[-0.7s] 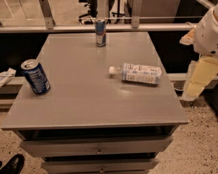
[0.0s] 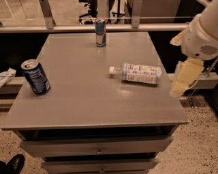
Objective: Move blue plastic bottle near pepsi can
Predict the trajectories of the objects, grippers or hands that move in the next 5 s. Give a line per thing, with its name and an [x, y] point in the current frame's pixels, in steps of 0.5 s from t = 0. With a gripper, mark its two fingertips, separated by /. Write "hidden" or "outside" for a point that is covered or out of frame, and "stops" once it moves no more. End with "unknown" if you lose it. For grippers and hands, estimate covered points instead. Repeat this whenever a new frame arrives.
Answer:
clear plastic bottle with blue and white label: [137, 73] [137, 73] [136, 72] [134, 71] [130, 67] [127, 65] [121, 62] [111, 58] [96, 52] [84, 54] [73, 57]
robot gripper with yellow fingers: [174, 95]/[173, 85] [157, 90]/[157, 79] [148, 85]/[148, 75] [143, 81]/[144, 70] [139, 76]/[140, 67] [137, 74]/[138, 65] [132, 72]/[133, 63] [122, 68]/[123, 60] [106, 61]/[108, 54] [90, 63]/[93, 56] [78, 67]/[82, 59]

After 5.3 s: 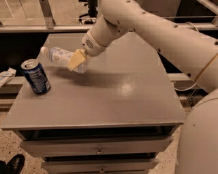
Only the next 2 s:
clear plastic bottle with blue and white label: [65, 59] [64, 63] [63, 67] [61, 70] [61, 73]
robot gripper with yellow fingers: [70, 69]/[75, 62] [68, 73]/[73, 65] [66, 76]/[71, 69] [63, 79]/[69, 71] [59, 81]/[68, 69]

